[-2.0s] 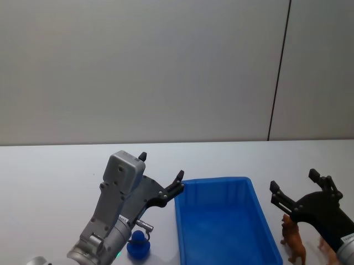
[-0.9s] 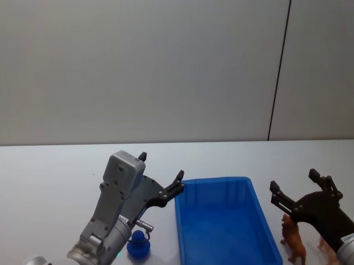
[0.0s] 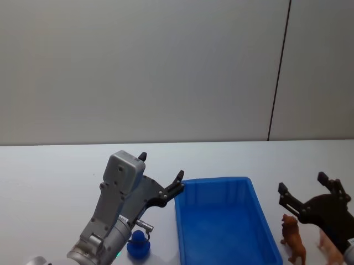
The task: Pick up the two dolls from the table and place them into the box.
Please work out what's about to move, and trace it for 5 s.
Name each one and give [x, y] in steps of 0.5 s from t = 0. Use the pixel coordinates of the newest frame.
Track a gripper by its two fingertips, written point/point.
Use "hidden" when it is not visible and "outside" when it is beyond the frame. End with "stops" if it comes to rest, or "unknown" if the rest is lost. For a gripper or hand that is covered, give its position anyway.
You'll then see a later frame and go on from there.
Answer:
pink toy pig: [331, 245] [331, 245] [331, 245] [331, 245] [331, 245] [331, 243] [327, 227] [301, 200] [259, 204] [219, 254] [215, 252]
robot's right gripper: [281, 187]/[319, 176] [298, 201]/[336, 192] [308, 219]/[346, 212] [310, 235]/[347, 229] [312, 244]/[347, 238] [321, 247]/[340, 245] [322, 230]/[336, 227] [295, 201]/[309, 198] [249, 197]/[262, 192] [211, 209]/[235, 198] [223, 208]/[254, 195]

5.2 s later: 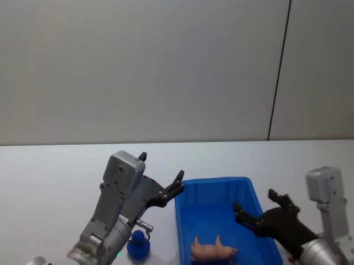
brown toy lion: [293, 239] [293, 239] [293, 239] [293, 239] [294, 238] [295, 231] [286, 203] [253, 184] [223, 216] [218, 225] [218, 225]
robot's right gripper: [236, 206]/[269, 193] [268, 214]/[304, 203] [280, 230]/[316, 220] [281, 245]/[316, 236] [285, 251]/[306, 245] [292, 244]/[302, 241] [285, 215]/[295, 211] [249, 194]/[259, 190] [225, 193]/[247, 182] [241, 188]/[274, 175] [265, 191]/[300, 181]

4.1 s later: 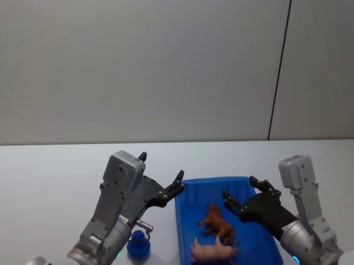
blue toy duck: [138, 246] [138, 246] [138, 246] [138, 246] [138, 246] [138, 246] [138, 246] [143, 235] [148, 221] [154, 208] [177, 189]
robot's left gripper: [144, 155]/[179, 173] [144, 155]/[179, 173] [144, 156]/[179, 173] [137, 164]/[173, 179] [129, 186]/[163, 198] [123, 207]/[157, 217] [122, 219]/[154, 229] [128, 230]/[148, 236] [135, 227]/[144, 229] [149, 200]/[155, 202] [176, 178]/[181, 180]
robot's right gripper: [224, 192]/[249, 180] [247, 188]/[281, 176] [268, 191]/[303, 181] [274, 192]/[310, 183] [276, 193]/[312, 184] stops

